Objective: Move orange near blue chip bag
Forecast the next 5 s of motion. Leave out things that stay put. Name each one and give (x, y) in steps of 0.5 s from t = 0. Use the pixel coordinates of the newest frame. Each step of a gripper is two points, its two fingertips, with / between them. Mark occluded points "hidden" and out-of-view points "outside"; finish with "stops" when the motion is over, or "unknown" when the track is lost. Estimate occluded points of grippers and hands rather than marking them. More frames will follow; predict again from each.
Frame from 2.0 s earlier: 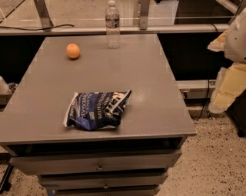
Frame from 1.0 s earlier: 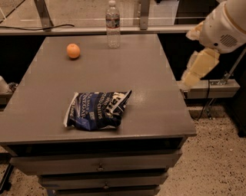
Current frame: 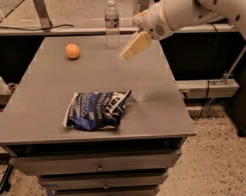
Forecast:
orange: (73, 51) (73, 51) (73, 51) (73, 51) (73, 51) (73, 51) (73, 51) (74, 50) (76, 49) (79, 48) (86, 47)
robot gripper: (121, 58)/(133, 18) (116, 58)/(130, 19) (102, 58)/(118, 22) (91, 59)/(108, 26) (81, 60)/(99, 30) (74, 61)/(90, 33) (67, 62)/(83, 36) (69, 58)/(81, 39) (70, 55)/(78, 41) (73, 53)/(79, 43) (80, 54)/(86, 42)

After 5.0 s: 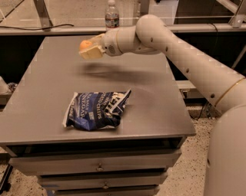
orange: (86, 47) (99, 58) (115, 70) (133, 84) (151, 98) (155, 104) (151, 105) (148, 105) (147, 103) (147, 101) (146, 100)
blue chip bag: (96, 110) (96, 110) (99, 109) (103, 107) (105, 106) stops
robot gripper: (80, 54)/(86, 42) (92, 64)/(98, 51) (107, 77)/(115, 64) (125, 92)/(133, 77) (142, 105)/(150, 90) (146, 112)/(154, 96) (144, 113)/(151, 97) (140, 113)/(147, 96) (140, 112)/(147, 96) (140, 115)/(150, 92) (141, 126)/(157, 85)

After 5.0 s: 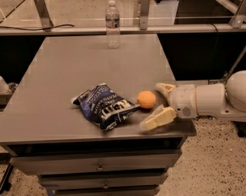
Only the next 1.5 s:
robot gripper: (141, 126)/(157, 85) (150, 118)/(167, 75) (158, 110)/(178, 65) (163, 105)/(185, 58)

